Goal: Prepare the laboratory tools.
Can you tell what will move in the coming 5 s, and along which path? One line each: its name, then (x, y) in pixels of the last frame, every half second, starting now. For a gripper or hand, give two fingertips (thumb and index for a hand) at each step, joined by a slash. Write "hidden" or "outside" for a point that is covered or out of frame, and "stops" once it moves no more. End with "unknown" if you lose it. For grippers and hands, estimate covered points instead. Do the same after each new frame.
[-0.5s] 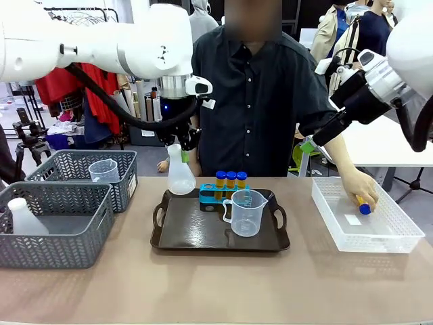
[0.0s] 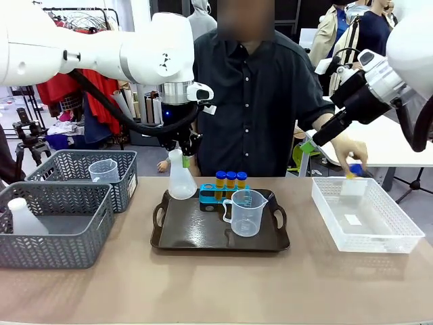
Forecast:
translucent white conical flask: (181, 176) (185, 188) (189, 199) (194, 211) stops
blue-capped test tube with yellow liquid: (353, 172) (313, 119) (272, 66) (231, 13) (234, 9) (235, 11) (231, 39) (226, 66) (216, 118) (207, 169) (208, 186)
human hand on the right: (348, 173)/(363, 169) (312, 116)/(320, 113) (276, 59)/(277, 56) (240, 3)/(233, 0) outside outside outside (222, 62)/(223, 48) (213, 110)/(213, 100) (206, 163)/(204, 157) (227, 173)/(223, 172)
robot's left gripper: (187, 166)/(176, 163) (187, 172)/(177, 169) (197, 192)/(187, 188) (201, 201)/(191, 197) (202, 203)/(191, 198) (206, 195)/(187, 186) (206, 187)/(184, 178) (206, 187)/(185, 177) (205, 183)/(184, 174) (190, 146)/(173, 140) (158, 120)/(149, 115)

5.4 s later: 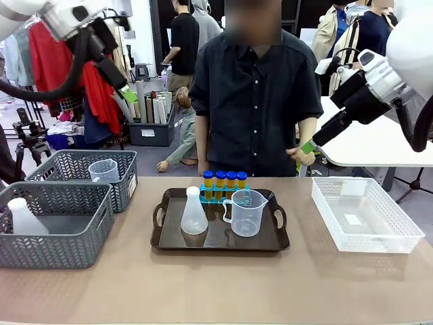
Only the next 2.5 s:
human hand on the right: (286, 151)/(293, 158) (281, 163)/(286, 170) (275, 174)/(279, 183) (270, 181)/(272, 190) (266, 181)/(267, 189) (265, 180)/(265, 189)
human hand on the left: (206, 173)/(203, 181) (203, 174)/(200, 182) (200, 175)/(196, 183) (196, 176)/(192, 185) (191, 177)/(187, 186) (188, 177)/(185, 186)
robot's left gripper: (132, 102)/(127, 97) (130, 126)/(128, 116) (134, 134)/(133, 122) stops

